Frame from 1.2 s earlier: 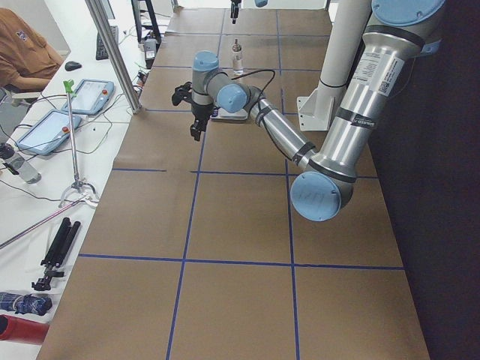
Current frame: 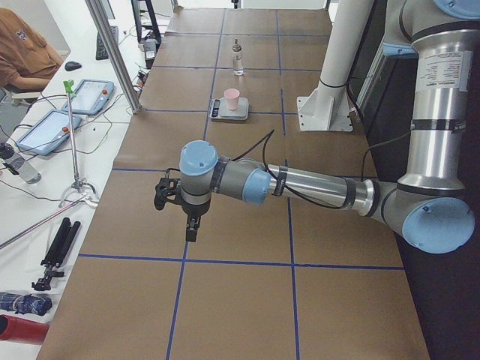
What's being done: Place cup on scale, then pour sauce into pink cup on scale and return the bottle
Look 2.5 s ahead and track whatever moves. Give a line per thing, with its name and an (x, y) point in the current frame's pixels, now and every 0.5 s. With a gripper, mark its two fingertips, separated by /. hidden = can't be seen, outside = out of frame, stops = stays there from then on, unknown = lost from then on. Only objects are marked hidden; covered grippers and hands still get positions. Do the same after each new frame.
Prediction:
robot's left gripper: (190, 239)/(196, 213) (198, 234)/(204, 209) (199, 238)/(210, 214) (197, 232)/(210, 209) stops

